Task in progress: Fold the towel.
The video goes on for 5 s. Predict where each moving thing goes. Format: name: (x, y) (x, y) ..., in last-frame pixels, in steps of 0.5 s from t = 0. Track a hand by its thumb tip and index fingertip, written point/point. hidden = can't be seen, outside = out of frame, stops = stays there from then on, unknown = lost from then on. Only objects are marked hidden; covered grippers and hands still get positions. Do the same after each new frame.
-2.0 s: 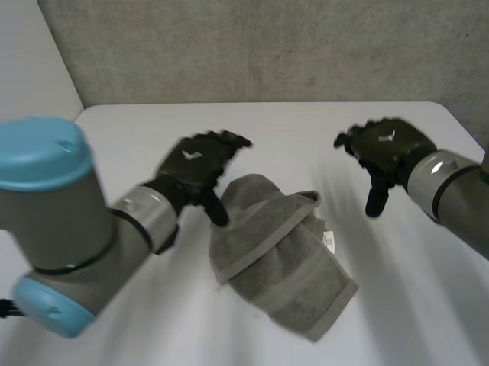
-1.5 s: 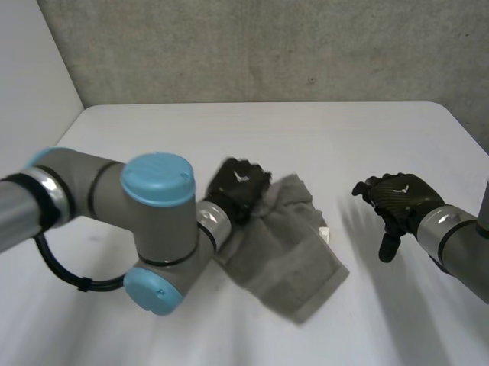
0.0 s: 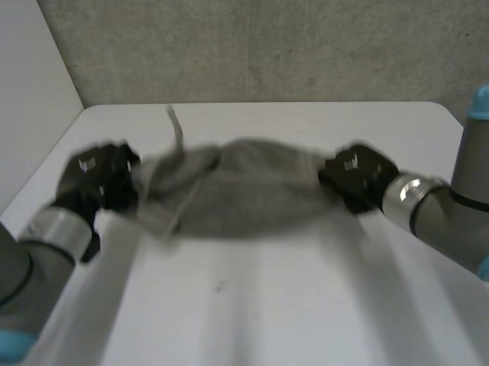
grey towel: (237, 191) (262, 245) (267, 259) (267, 259) (267, 259) (267, 259) (266, 258) (252, 233) (239, 211) (243, 200) (260, 197)
left robot hand: (131, 198)/(138, 162) (127, 259)/(136, 219) (157, 246)/(180, 179) (196, 226)/(216, 179) (207, 230)/(224, 191) (212, 238)/(231, 191) (195, 183)/(204, 153) (164, 114)/(177, 88) (135, 87)/(149, 59) (131, 102)/(144, 76) (144, 144)/(154, 124)
right robot hand: (344, 200)/(321, 177) (401, 275)/(351, 244) (400, 262)/(342, 205) (388, 234)/(345, 174) (387, 235)/(348, 176) (385, 236)/(348, 178) (384, 222)/(347, 165) (301, 202)/(268, 143) (284, 168)/(263, 132) (287, 184)/(267, 155) (304, 233)/(276, 200)

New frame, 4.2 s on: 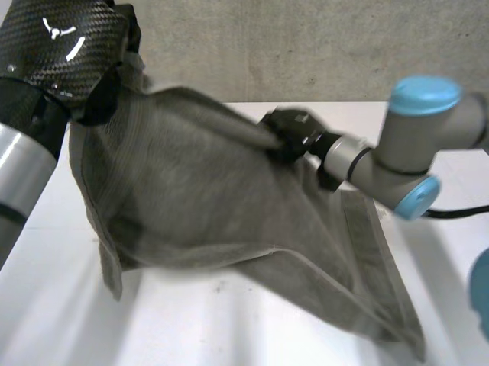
grey towel: (233, 202) (250, 199) (259, 188) (228, 156) (210, 143) (240, 155) (272, 140) (273, 118) (267, 193) (275, 194) (264, 164)
left robot hand: (124, 76)/(138, 47) (137, 119)/(148, 95) (142, 135)/(152, 116) (113, 73)/(124, 53) (84, 56)/(94, 38) (93, 84)/(102, 66) (122, 131)/(130, 113) outside (112, 164)/(122, 154) (105, 155)/(116, 147) (80, 109)/(95, 102)
right robot hand: (277, 155)/(261, 128) (294, 204)/(270, 173) (306, 248)/(277, 206) (311, 249)/(287, 196) (357, 167)/(341, 140) (413, 113)/(393, 95) (413, 169)/(388, 151) outside (382, 226)/(363, 206) (397, 239)/(386, 218) (443, 152)/(432, 130)

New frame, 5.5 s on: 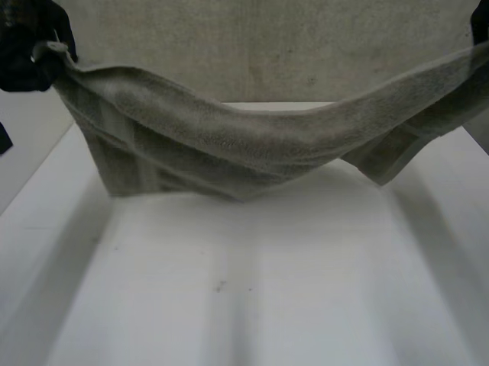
grey towel: (252, 133) (258, 183) (253, 163) (262, 173) (280, 206) (279, 202) (277, 196) (285, 201) (301, 205) (318, 209) (279, 210)
left robot hand: (55, 63)/(74, 56) (111, 98)/(122, 87) (125, 118)/(135, 105) (121, 172)/(132, 163) (121, 199)/(132, 193) (134, 176)/(143, 163) (140, 179)/(148, 135) (140, 196)/(148, 124) (139, 196)/(146, 122) stops
right robot hand: (487, 65)/(478, 42) (423, 108)/(405, 92) (392, 137)/(376, 121) (410, 194)/(393, 185) (439, 201)/(422, 192) (416, 170)/(401, 153) (413, 188)/(392, 149) (426, 211)/(399, 161) (430, 186)/(409, 151) (434, 161)/(419, 141) (233, 211)/(214, 187)

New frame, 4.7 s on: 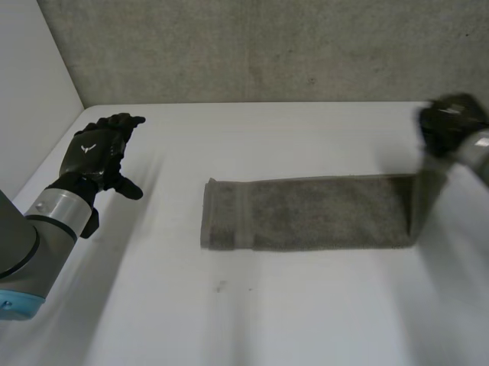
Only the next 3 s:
grey towel: (325, 210) (277, 211) (275, 211) (277, 210) (270, 211) (256, 216) (256, 216)
left robot hand: (139, 195)/(144, 120) (141, 196)/(146, 120) (144, 197)/(151, 120) (146, 197)/(152, 120) (144, 185)/(150, 106) (178, 182)/(187, 103) (230, 200)/(245, 127)
right robot hand: (436, 151)/(423, 137) (280, 223)/(256, 183) (350, 240)/(326, 191) (350, 219)/(335, 193) (301, 210)/(282, 175) (274, 228)/(250, 172) (338, 207)/(325, 143)

